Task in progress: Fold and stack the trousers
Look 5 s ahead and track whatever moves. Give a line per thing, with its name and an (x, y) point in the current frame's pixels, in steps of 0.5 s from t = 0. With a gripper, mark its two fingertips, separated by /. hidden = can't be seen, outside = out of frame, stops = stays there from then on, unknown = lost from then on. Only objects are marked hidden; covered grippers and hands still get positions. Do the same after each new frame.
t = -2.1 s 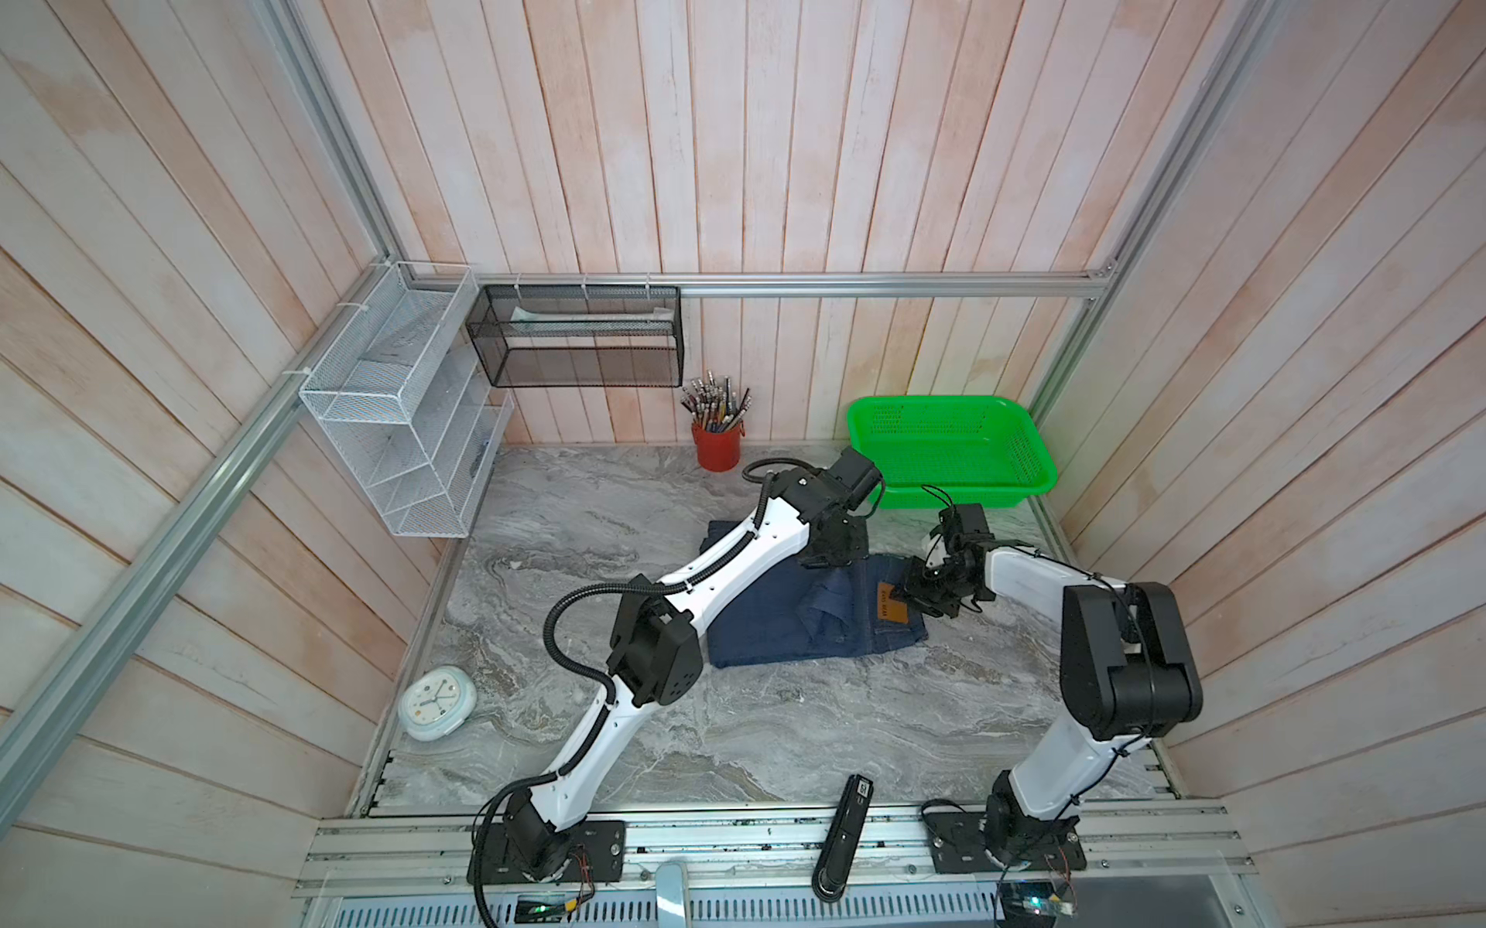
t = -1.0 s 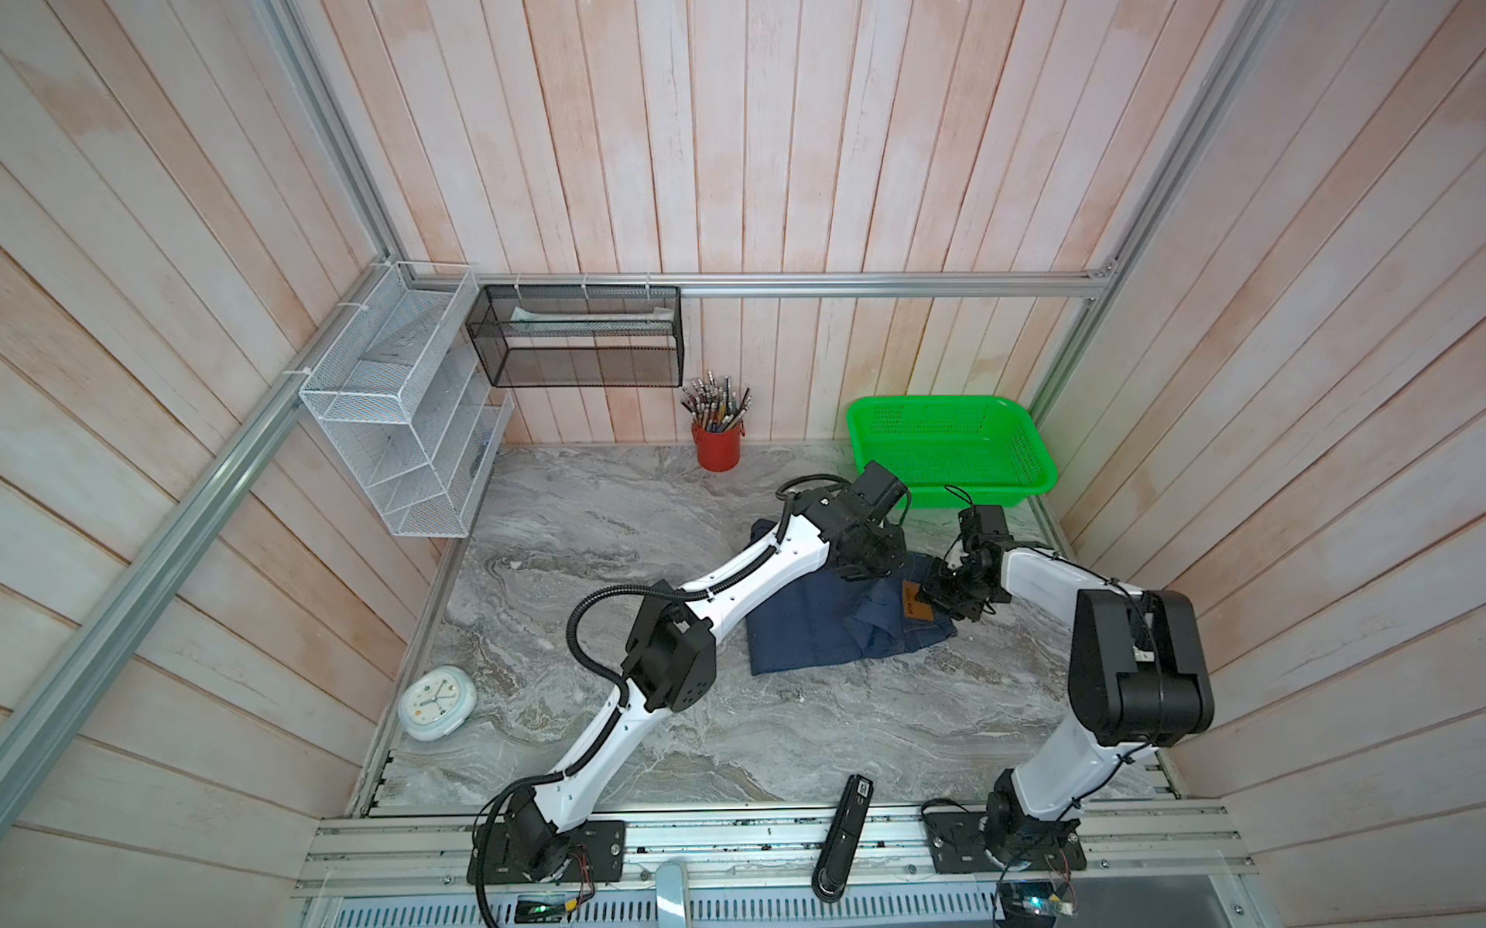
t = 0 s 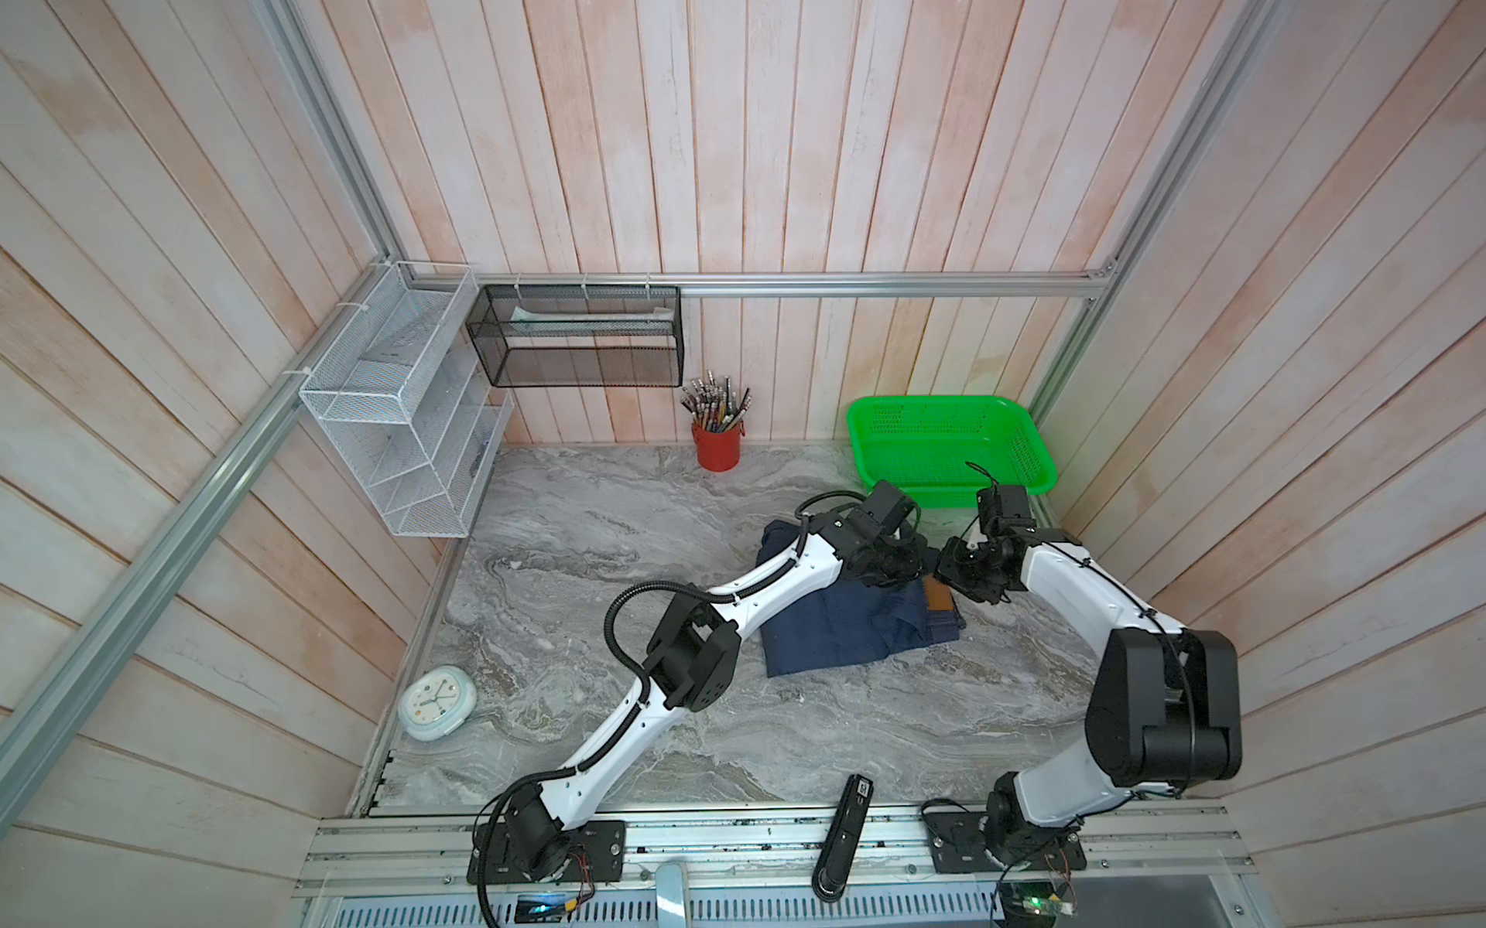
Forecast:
blue denim trousers: (852, 601) (854, 599) (854, 599) (854, 599) (851, 598) (844, 596) (769, 596) (734, 606) stops
robot's left gripper: (916, 575)/(928, 571) (908, 552)/(941, 542) (765, 583)/(813, 566) (755, 610)/(796, 592) (770, 612)/(800, 596) (787, 600)/(788, 600) (691, 600)/(692, 600) (644, 623)/(666, 608) (631, 620)/(655, 603) (627, 611)/(651, 594) (663, 587)/(685, 574)
robot's right gripper: (936, 575)/(952, 584) (946, 563)/(963, 573) (927, 587)/(942, 596) (935, 585)/(946, 592) (933, 589)/(943, 594) (929, 592)/(931, 594) (839, 598)/(839, 598) (809, 580)/(822, 584) (800, 565)/(810, 568) (805, 541)/(806, 541) (808, 526)/(817, 528)

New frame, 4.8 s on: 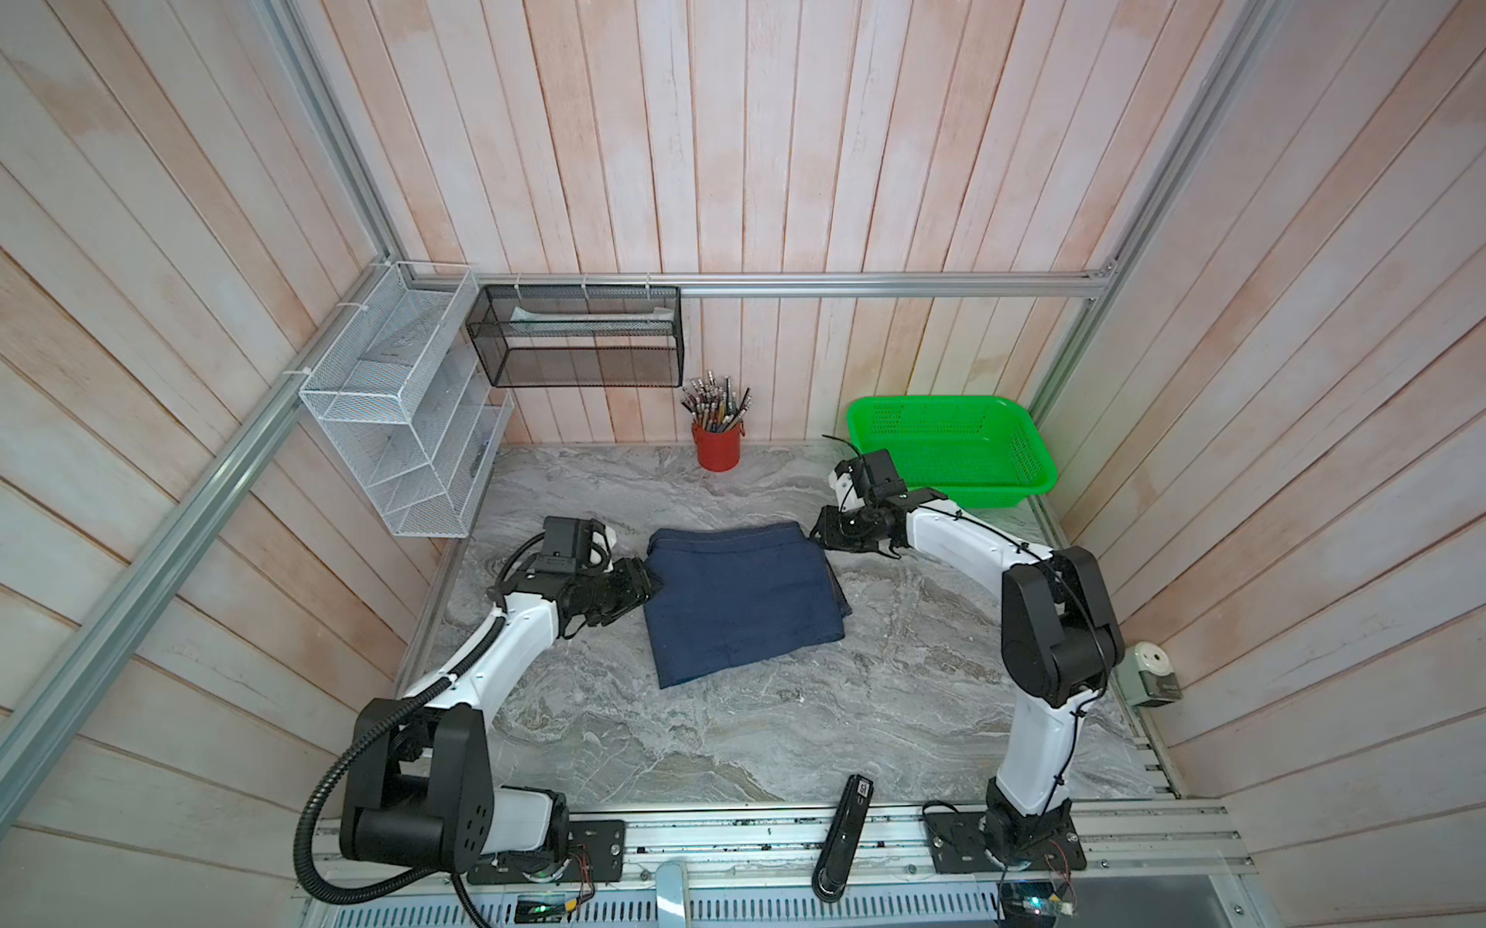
blue denim trousers: (743, 601) (739, 599) (738, 599) (738, 599) (712, 592) (676, 574) (639, 537) (615, 509) stops
robot's left gripper: (638, 599)/(662, 584) (671, 583)/(689, 569) (667, 579)/(693, 562) (741, 603)/(777, 593) (708, 610)/(744, 596) (638, 587)/(673, 574) (606, 541)/(636, 528) (593, 514)/(621, 497) (576, 499)/(615, 478) (515, 581)/(558, 558) (495, 596)/(541, 572)
robot's right gripper: (810, 537)/(825, 538) (792, 547)/(795, 547) (798, 560)/(806, 562) (837, 495)/(850, 498) (847, 503)/(861, 506) (847, 503)/(860, 507) (848, 505)/(861, 508) (851, 508)/(865, 512) (895, 510)/(910, 513) (969, 538)/(986, 541) (997, 557)/(1015, 562)

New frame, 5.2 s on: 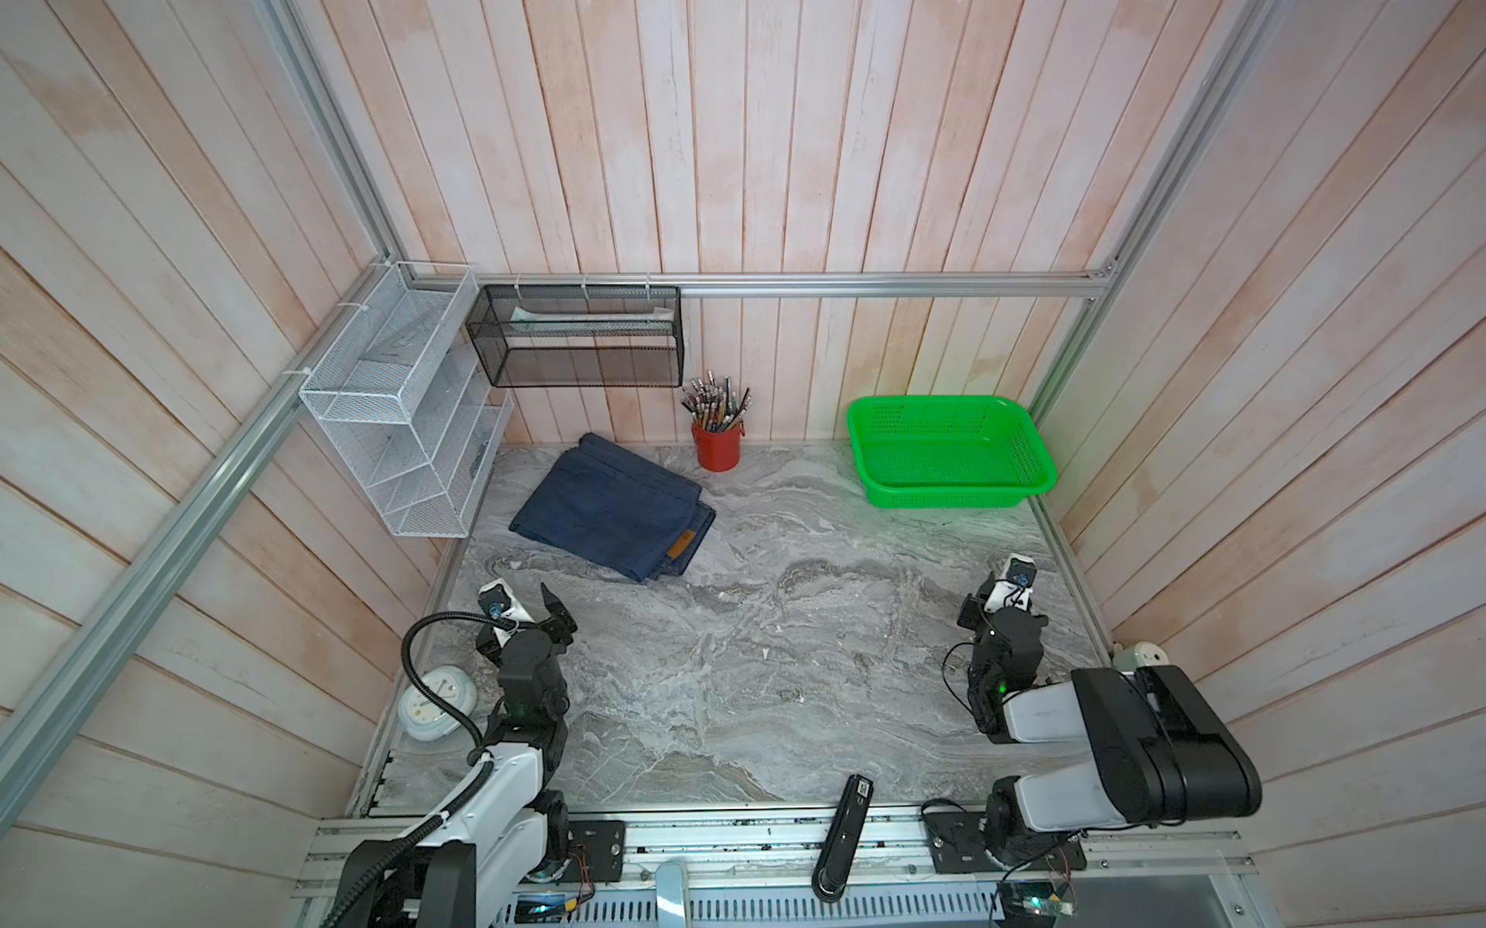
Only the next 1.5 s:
robot's left gripper: (496, 610)/(542, 587) (494, 605)/(542, 585) (514, 590)/(560, 574) (531, 567)/(586, 555)
robot's right gripper: (992, 574)/(1009, 578) (962, 558)/(1019, 571) stops

